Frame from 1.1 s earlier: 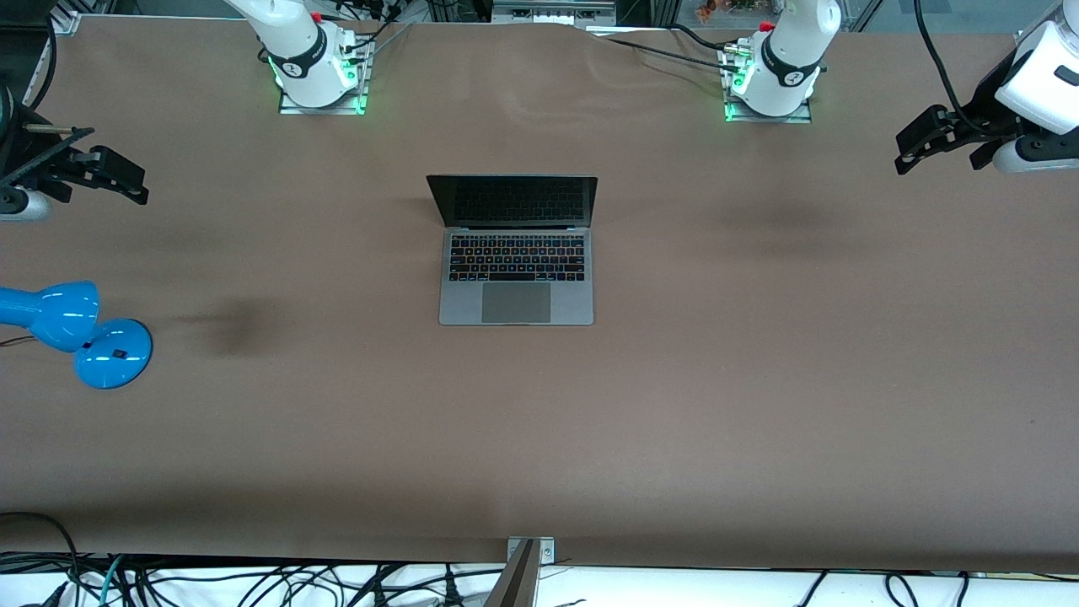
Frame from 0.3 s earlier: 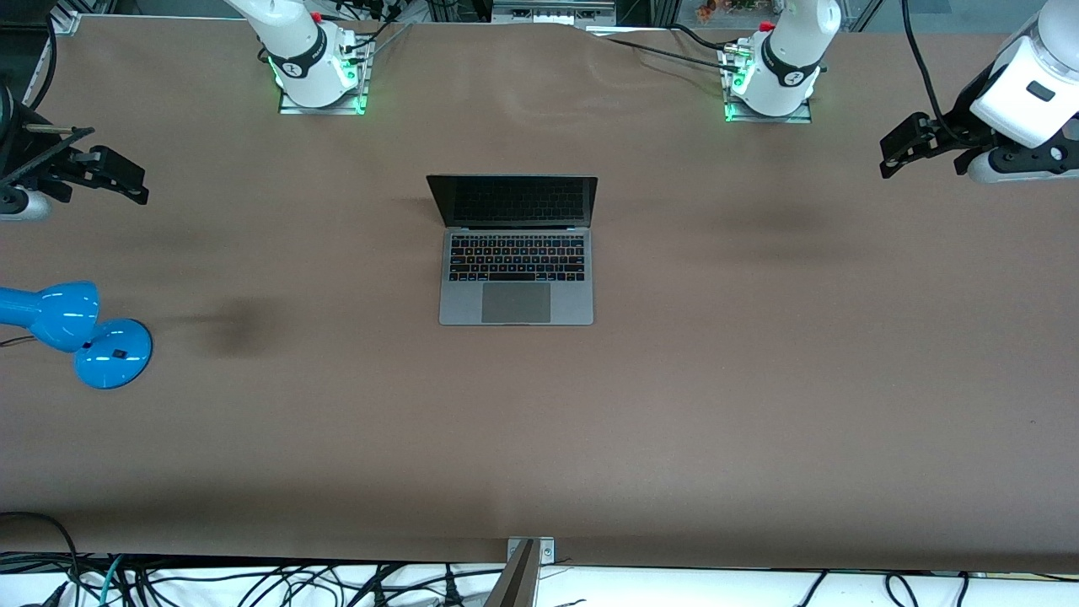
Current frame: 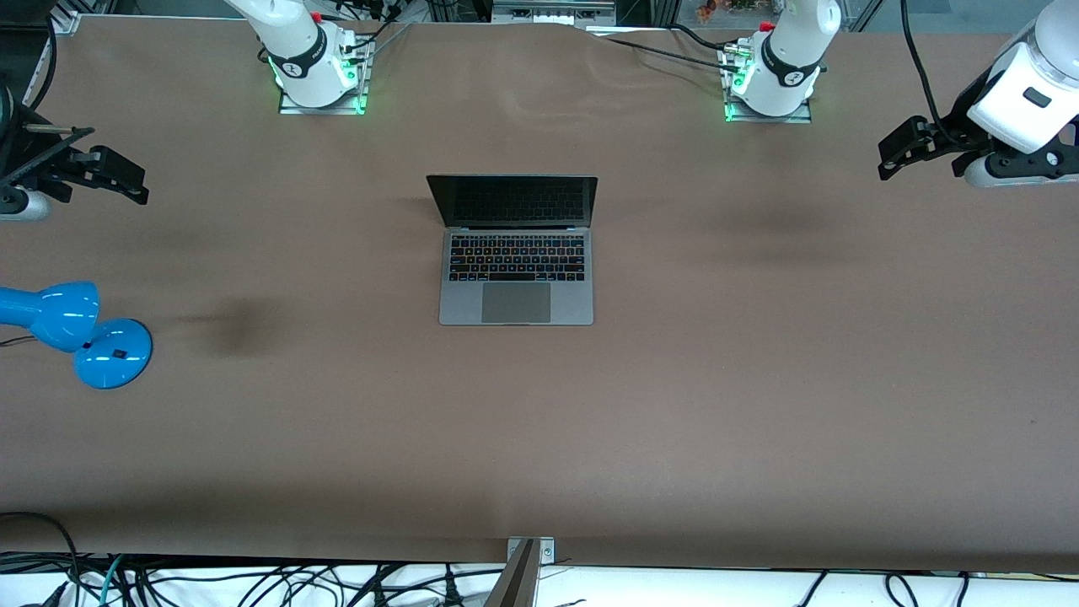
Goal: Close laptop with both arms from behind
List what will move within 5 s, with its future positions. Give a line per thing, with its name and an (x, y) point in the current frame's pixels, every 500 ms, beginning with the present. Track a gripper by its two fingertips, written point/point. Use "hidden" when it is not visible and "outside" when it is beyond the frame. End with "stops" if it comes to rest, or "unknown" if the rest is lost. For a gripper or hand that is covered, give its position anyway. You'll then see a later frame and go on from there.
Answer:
robot's left gripper: (882, 174)/(951, 169) (881, 173)/(950, 169) (873, 170)/(940, 166) (847, 167)/(915, 165) (766, 158)/(832, 156) (669, 178)/(731, 175) (611, 177)/(668, 170) (594, 148)/(618, 145) (598, 154)/(599, 154) (588, 169)/(588, 169) (580, 190)/(581, 190)
robot's right gripper: (72, 197)/(143, 199) (72, 197)/(143, 199) (73, 197)/(143, 199) (73, 197)/(143, 199) (128, 195)/(196, 192) (240, 174)/(302, 166) (354, 152)/(405, 143) (410, 139)/(418, 137) (426, 150)/(427, 150) (443, 176)/(443, 176) (447, 196)/(447, 196)

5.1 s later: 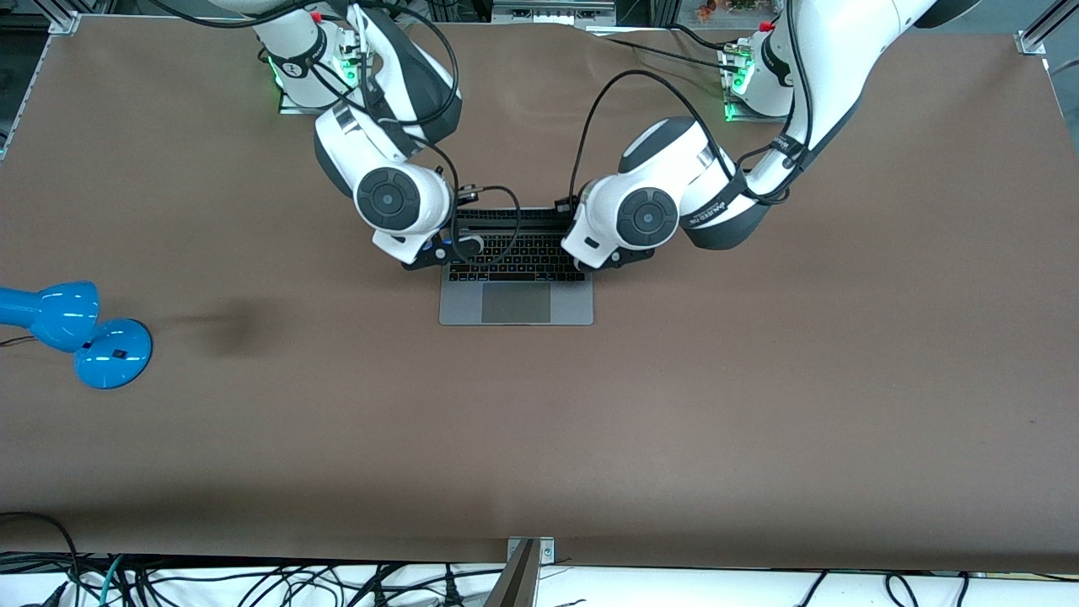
robot's left gripper: (580, 197)/(581, 197) (583, 233)/(584, 233) (583, 254)/(583, 254) (581, 268)/(582, 268) (582, 279)/(582, 279) (582, 284)/(583, 284) (580, 289)/(587, 287) (599, 286)/(639, 276) (672, 263)/(729, 255) (775, 242)/(839, 236) (876, 199)/(943, 196)
robot's right gripper: (447, 203)/(447, 203) (440, 235)/(440, 235) (439, 262)/(440, 262) (440, 289)/(441, 289) (458, 309)/(458, 308) (458, 314)/(464, 313) (415, 321)/(454, 314) (327, 310)/(380, 307) (216, 294)/(277, 295) (113, 222)/(182, 231) (77, 180)/(145, 193)

